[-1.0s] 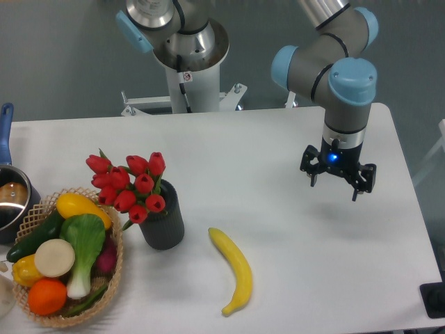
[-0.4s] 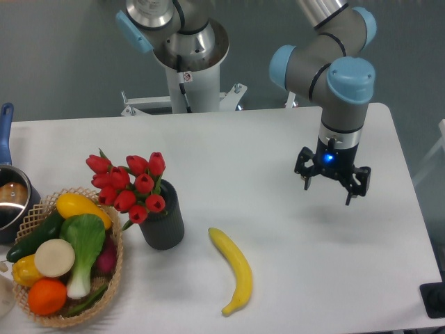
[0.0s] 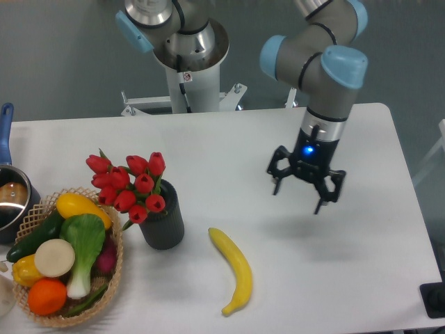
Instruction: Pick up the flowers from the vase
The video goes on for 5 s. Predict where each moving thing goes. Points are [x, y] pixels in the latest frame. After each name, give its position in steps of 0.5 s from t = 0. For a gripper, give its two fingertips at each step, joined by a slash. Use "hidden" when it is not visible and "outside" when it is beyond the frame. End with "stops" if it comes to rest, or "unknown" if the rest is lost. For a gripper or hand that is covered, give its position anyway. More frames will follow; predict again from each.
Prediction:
red tulip bouquet: [131, 188] [131, 188] [131, 188] [131, 188] [124, 185] [126, 185] [135, 173] [144, 152] [172, 132] [242, 129] [316, 159]
dark cylindrical vase: [161, 215] [161, 215] [161, 215] [161, 215] [156, 218] [154, 215] [154, 211] stops
gripper: [317, 208]/[279, 192] [241, 225]/[208, 199] [214, 200]/[181, 174] [171, 191]/[142, 162] [153, 198]/[127, 167] [138, 188]/[138, 188] [145, 185]/[145, 185] [151, 161]/[151, 161] [160, 141]/[160, 141] [243, 132]/[243, 132] [319, 164]/[319, 164]

